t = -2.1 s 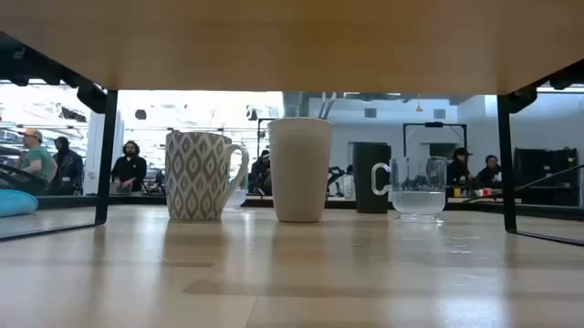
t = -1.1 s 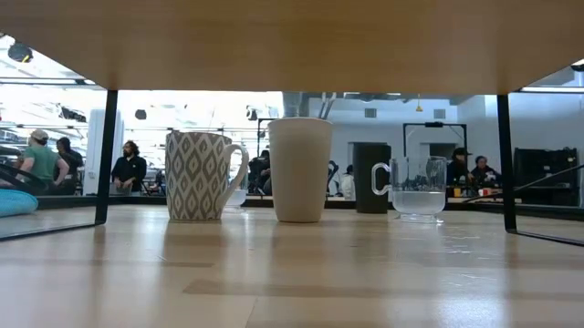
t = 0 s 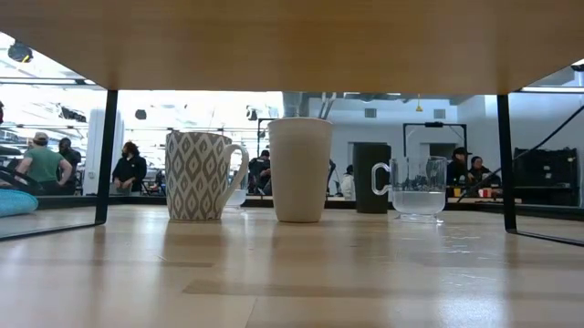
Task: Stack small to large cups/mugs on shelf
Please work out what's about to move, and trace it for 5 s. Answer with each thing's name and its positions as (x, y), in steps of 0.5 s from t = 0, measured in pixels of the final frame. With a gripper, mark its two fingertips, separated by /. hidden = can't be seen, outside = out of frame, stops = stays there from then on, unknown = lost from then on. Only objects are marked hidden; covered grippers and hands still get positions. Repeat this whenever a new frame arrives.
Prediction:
dark green cup: (372, 178) (372, 178) (372, 178) (372, 178) (374, 176) (384, 167) (393, 158) hidden hidden hidden hidden
left gripper: outside outside outside (343, 136)/(362, 130) (349, 144)/(367, 137) (356, 142)/(368, 137) (363, 141)/(368, 137) outside outside outside outside

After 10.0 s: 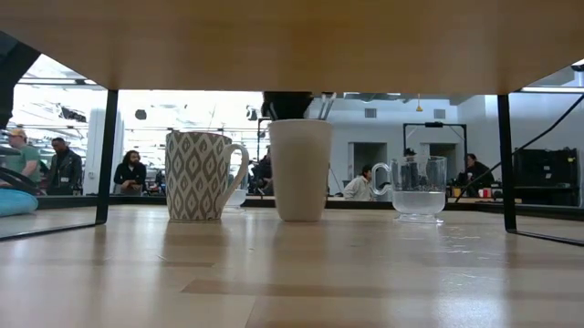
tall beige cup: (300, 169) (326, 90) hidden hidden hidden hidden hidden hidden hidden hidden hidden

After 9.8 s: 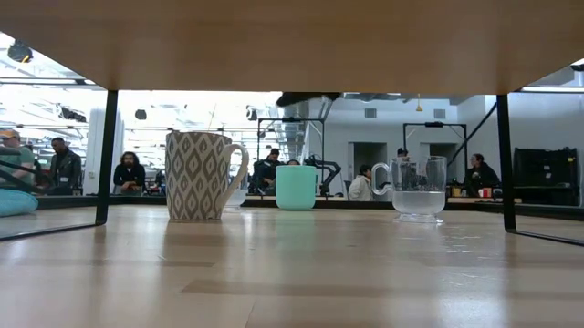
diamond-patterned mug: (203, 176) (203, 176) (203, 176) (206, 175) (215, 172) (222, 170) (234, 135) (277, 67) hidden hidden hidden
right gripper: (263, 87)/(277, 105) (230, 127)/(245, 139) (222, 131)/(237, 143) (221, 135)/(234, 146) (232, 142)/(238, 148) (241, 143)/(245, 148) (243, 127)/(246, 131) outside outside outside outside

